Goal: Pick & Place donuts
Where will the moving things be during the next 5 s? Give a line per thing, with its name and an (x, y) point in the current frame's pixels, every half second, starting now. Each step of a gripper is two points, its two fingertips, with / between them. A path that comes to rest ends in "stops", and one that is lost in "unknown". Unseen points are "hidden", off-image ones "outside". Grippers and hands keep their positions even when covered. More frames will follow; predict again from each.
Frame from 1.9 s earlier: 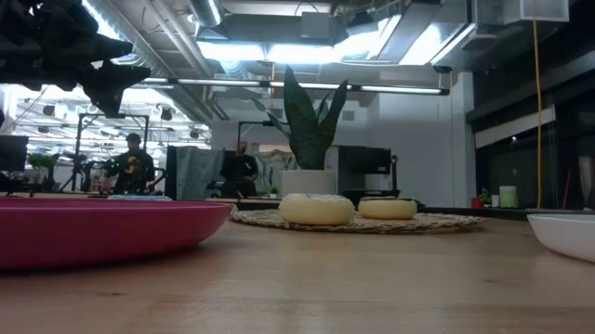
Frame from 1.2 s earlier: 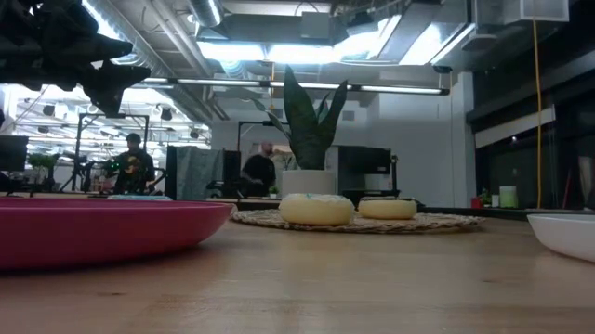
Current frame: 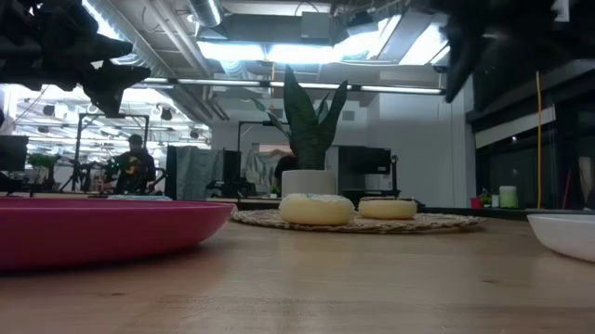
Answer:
chocolate-frosted donut: (388, 208) (388, 208) (388, 208) (388, 208) (388, 208) (388, 208) (394, 200) (426, 163) (458, 126) (477, 104) hidden
robot's right gripper: (444, 103)/(471, 111) (422, 147)/(440, 149) (426, 172)/(422, 165) (403, 173)/(392, 162) (397, 202)/(385, 190) (403, 218)/(391, 206) (399, 212)/(396, 209) (426, 181)/(423, 179) (462, 138)/(459, 137) (532, 74)/(528, 75) outside

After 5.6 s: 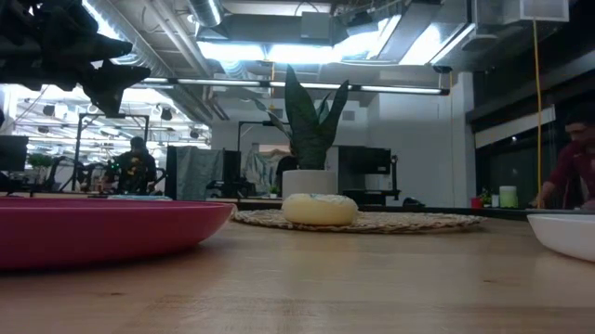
chocolate-frosted donut: hidden hidden (232, 2) (165, 43) (127, 138) (124, 189) (123, 197) (122, 205) (122, 210) stops
robot's right gripper: outside outside outside (166, 28)/(167, 30) (137, 139)/(139, 139) (136, 185)/(140, 181) (145, 194)/(152, 183) (174, 198)/(179, 185) (169, 123)/(179, 122) (149, 57)/(176, 74) (135, 27)/(164, 42)

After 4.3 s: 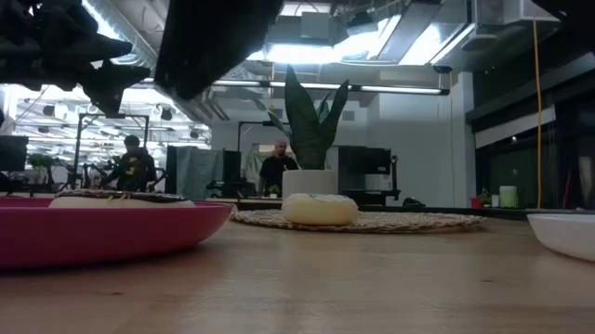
robot's right gripper: (166, 89)/(186, 98) (125, 12)/(158, 35) (161, 65)/(179, 73) (236, 47)/(246, 60) (287, 19)/(295, 37) (351, 20)/(354, 38) (384, 17)/(376, 41) (389, 23)/(381, 46) stops

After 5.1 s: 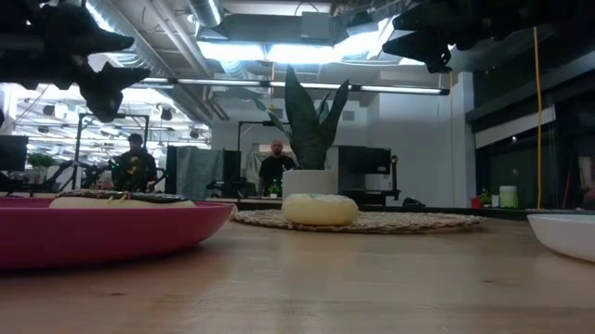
robot's left gripper: (148, 72)/(133, 45) (135, 57)/(129, 28) (107, 82)/(115, 61) (48, 114)/(67, 100) outside/(9, 120) outside outside outside outside outside outside

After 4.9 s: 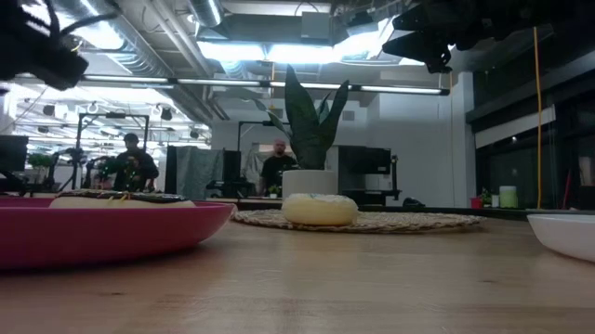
blue-frosted donut: hidden (2, 111) (109, 68) (220, 33) (293, 9) hidden hidden hidden hidden hidden hidden
robot's left gripper: outside outside (108, 65)/(109, 65) (225, 43)/(226, 42) (296, 14)/(296, 14) outside outside outside outside outside outside
robot's right gripper: (390, 24)/(381, 47) (390, 24)/(381, 47) (390, 24)/(381, 47) (390, 24)/(381, 47) (390, 24)/(381, 47) outside/(376, 14) outside outside outside outside outside

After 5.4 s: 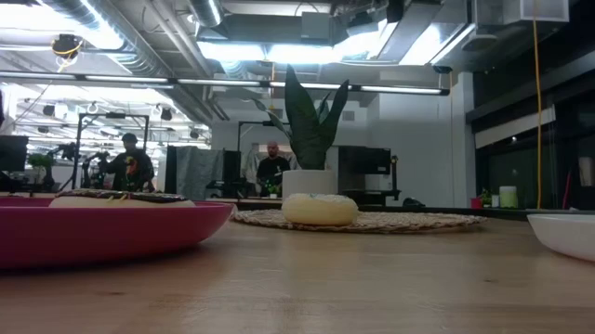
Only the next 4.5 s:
blue-frosted donut: hidden hidden hidden hidden hidden (402, 6) (490, 10) hidden hidden hidden
robot's right gripper: outside outside outside outside outside outside outside/(484, 3) outside outside outside

